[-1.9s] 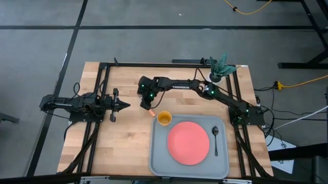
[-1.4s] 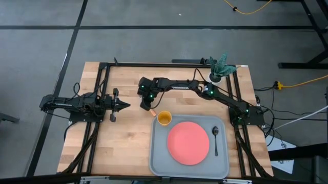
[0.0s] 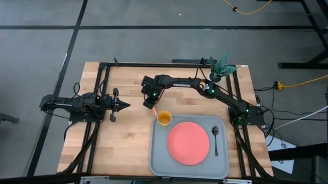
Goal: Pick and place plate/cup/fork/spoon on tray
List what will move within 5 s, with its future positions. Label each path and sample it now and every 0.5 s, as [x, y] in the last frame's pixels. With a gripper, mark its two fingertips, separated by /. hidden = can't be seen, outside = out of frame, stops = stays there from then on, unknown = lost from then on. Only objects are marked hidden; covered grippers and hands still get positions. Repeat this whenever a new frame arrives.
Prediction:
fork with orange handle: [151, 102] [154, 100] [159, 99] [164, 99] stops
robot's right gripper: [151, 106]/[151, 106] [154, 105]/[154, 105] [160, 102]/[160, 102] [162, 99]/[163, 99] [165, 95]/[165, 95] [161, 90]/[161, 90] [159, 90]/[160, 90] [156, 89]/[157, 87] [161, 81]/[163, 80] [165, 85]/[166, 83] [168, 89]/[170, 88]

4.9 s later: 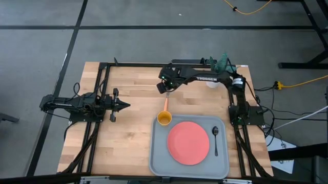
fork with orange handle: [167, 99] [167, 99] [167, 99] [169, 99] [172, 99] [175, 99] hidden hidden [179, 134] [169, 144] [162, 146]
robot's right gripper: [167, 87]/[169, 86] [165, 93]/[169, 92] [164, 99]/[168, 98] [169, 102]/[172, 102] [176, 101]/[177, 100] [175, 95]/[176, 94] [170, 90]/[171, 90] [180, 102]/[182, 102] [181, 131]/[182, 131] [169, 146]/[170, 146] [160, 146]/[161, 146]

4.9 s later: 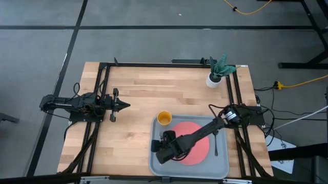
robot's right gripper: [160, 146]/[161, 146] [161, 146]/[162, 147] [162, 146]/[163, 146] [161, 146]/[163, 146] [159, 145]/[162, 146] [144, 148]/[147, 146] [151, 143]/[151, 140] [177, 126]/[176, 123] [194, 119]/[193, 116] [202, 120]/[201, 117] [204, 115]/[203, 112]

